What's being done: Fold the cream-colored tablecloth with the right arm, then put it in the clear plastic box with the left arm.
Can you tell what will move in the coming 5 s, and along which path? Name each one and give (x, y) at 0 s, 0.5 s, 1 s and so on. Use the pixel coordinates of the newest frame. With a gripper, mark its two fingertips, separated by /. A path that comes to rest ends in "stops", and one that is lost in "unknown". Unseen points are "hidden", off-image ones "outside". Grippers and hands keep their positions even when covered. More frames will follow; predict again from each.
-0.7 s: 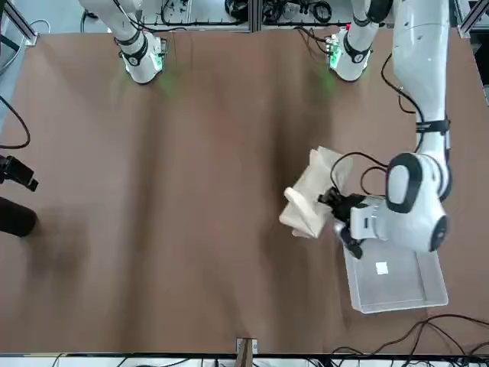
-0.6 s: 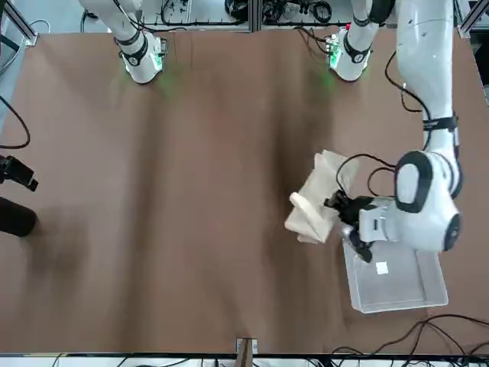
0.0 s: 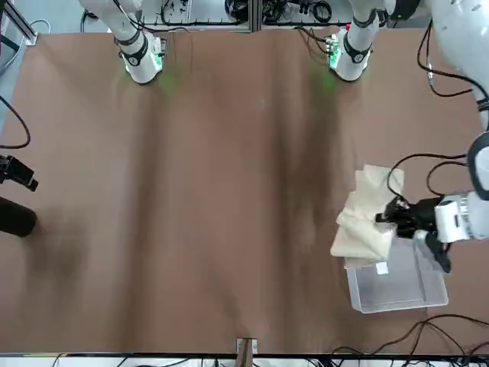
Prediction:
cream-colored tablecloth: (368, 216) (392, 227) (399, 240) (391, 259) (385, 272) (382, 273) (382, 273) (386, 264) (390, 255) stops
right gripper: (377, 216)/(376, 221) (401, 225)/(400, 230) (411, 240)/(411, 244) (406, 253)/(406, 258) (399, 260)/(399, 265) (394, 260)/(395, 265) (391, 250)/(390, 256) (390, 214)/(390, 221) (388, 177)/(390, 185) (401, 158)/(402, 166) (416, 143)/(418, 151)

